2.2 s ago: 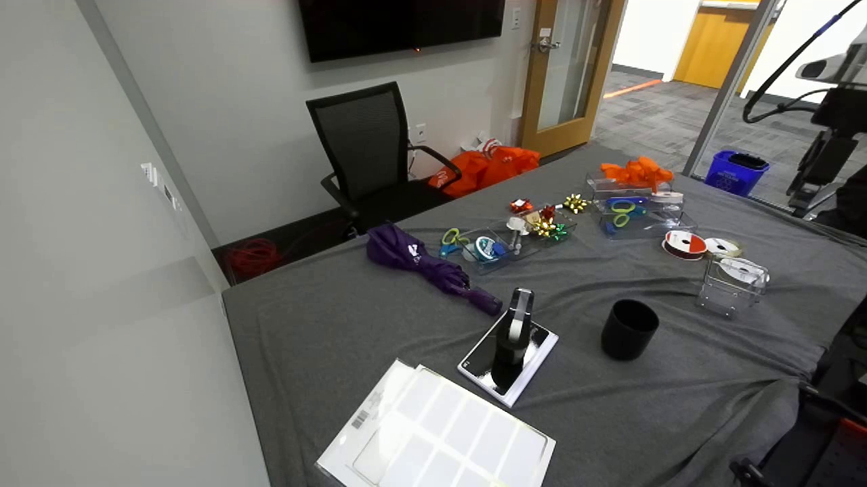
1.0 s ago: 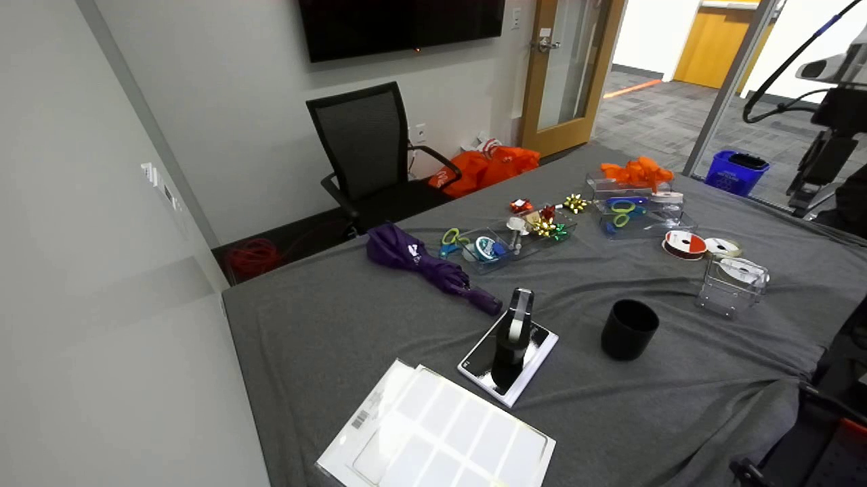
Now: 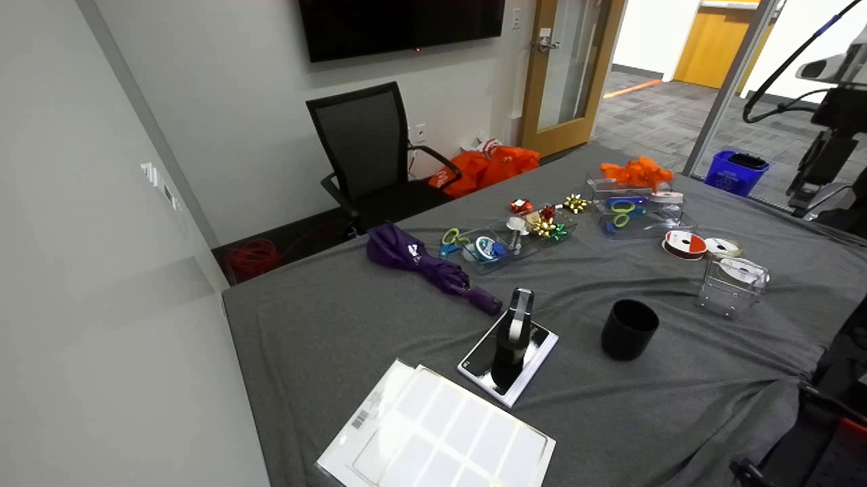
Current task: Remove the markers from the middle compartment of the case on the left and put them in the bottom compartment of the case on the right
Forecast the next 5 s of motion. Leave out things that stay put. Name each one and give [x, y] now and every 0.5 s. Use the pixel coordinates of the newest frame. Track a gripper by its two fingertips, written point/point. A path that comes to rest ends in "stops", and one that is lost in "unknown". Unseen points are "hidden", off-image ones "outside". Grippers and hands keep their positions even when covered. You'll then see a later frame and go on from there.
gripper: [793, 193]/[797, 205] [776, 188]/[775, 195] [713, 161]/[699, 159] [629, 162]/[604, 147] [587, 171]/[555, 149] [581, 169]/[548, 148] [578, 182]/[543, 167] [562, 208]/[526, 199] [551, 222]/[517, 217] [545, 232]/[512, 227] [544, 235]/[511, 231]

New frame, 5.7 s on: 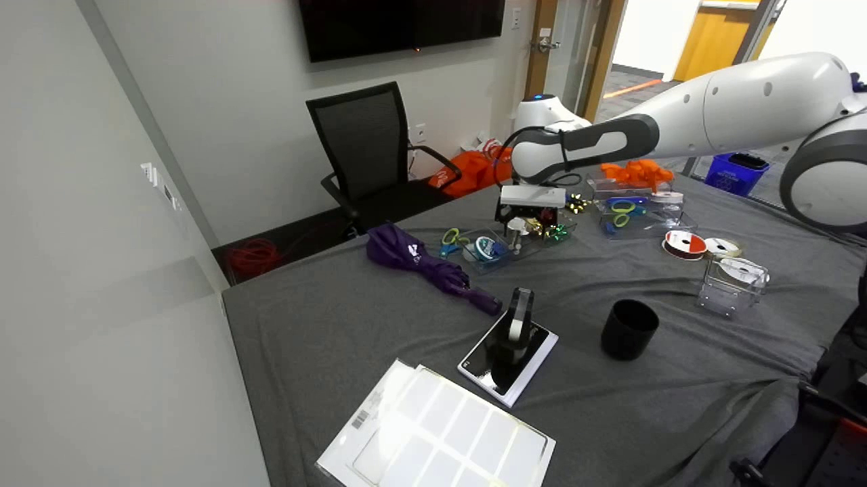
gray marker with blue cap: [518, 243] [518, 243] [523, 240] [520, 238] [521, 236] [522, 233] [524, 234] [527, 235] [531, 235] [547, 223] [578, 221]
gripper: [541, 237]/[507, 234] [537, 245]/[506, 243] [526, 249]/[512, 249] [523, 248]/[516, 248] [523, 247]/[516, 246] [523, 242]/[516, 242] [526, 244]/[518, 243] [528, 243]/[522, 243] [533, 242]/[527, 242] [544, 234]/[537, 234] [581, 229]/[573, 229]

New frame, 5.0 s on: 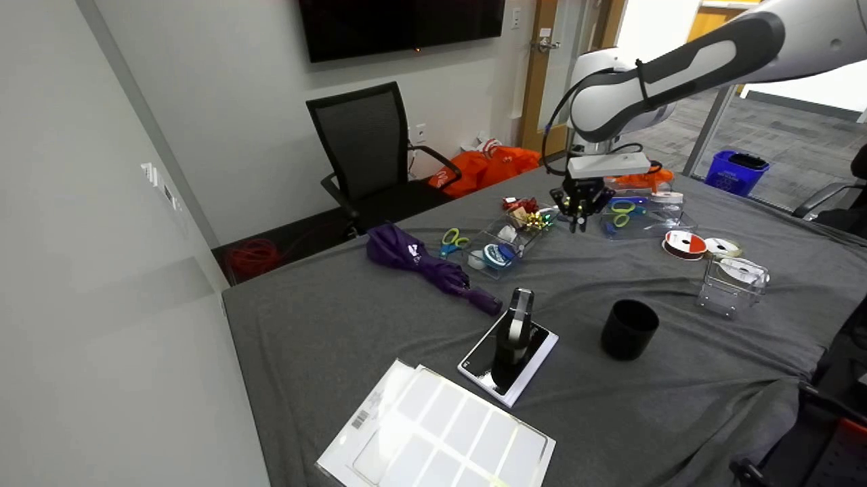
gray marker with blue cap: [578, 221] [612, 219] [612, 219] [628, 207] [625, 206] [609, 212] [600, 211] [603, 200] [604, 199] [618, 196] [637, 203]
gripper: [581, 229]/[573, 229] [615, 225]/[608, 226] [613, 225]/[606, 226] [630, 213]/[623, 212] [624, 210]/[618, 207] [604, 215]/[599, 212] [596, 214]/[592, 211] [597, 200]/[592, 196] [598, 200]/[594, 196] [609, 194]/[606, 190] [626, 200]/[623, 197]

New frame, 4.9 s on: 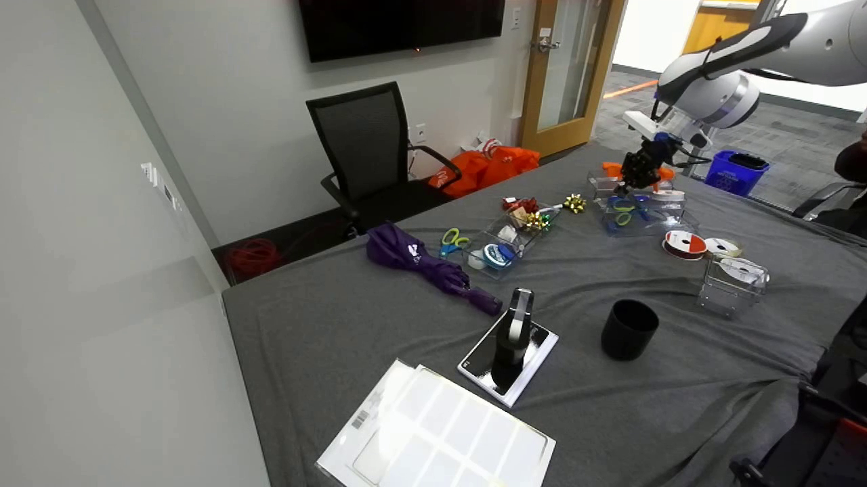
gray marker with blue cap: [633, 200] [650, 209] [657, 213] [658, 213] [658, 216] [652, 223] stops
gripper: [622, 196]/[619, 193] [636, 209]/[633, 206] [643, 209]/[639, 206] [640, 205]/[637, 202] [640, 214]/[636, 212] [644, 219]/[632, 209] [647, 219]/[627, 203] [639, 209]/[616, 193] [630, 211]/[601, 195] [626, 213]/[597, 198] [587, 222]/[556, 207]

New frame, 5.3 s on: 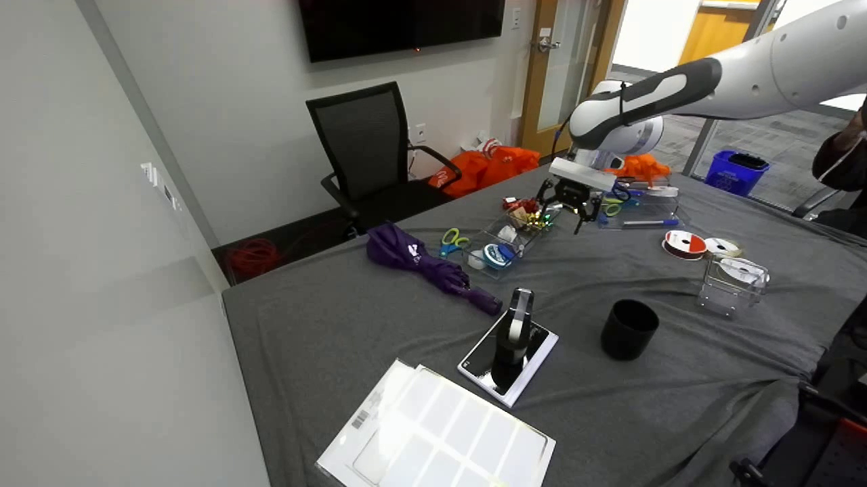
gray marker with dark cap: [520, 243] [520, 243] [520, 243] [520, 243] [520, 243] [520, 243] [520, 243] [521, 243] [524, 242] [526, 236] [527, 223]
gripper: [576, 231]/[544, 219] [574, 238]/[541, 231] [579, 241]/[544, 238] [572, 241]/[536, 242] [564, 233]/[528, 235] [555, 239]/[520, 241] [548, 241]/[513, 243] [539, 249]/[518, 249] [529, 248]/[523, 248] [529, 244]/[523, 245] [529, 229]/[522, 229]

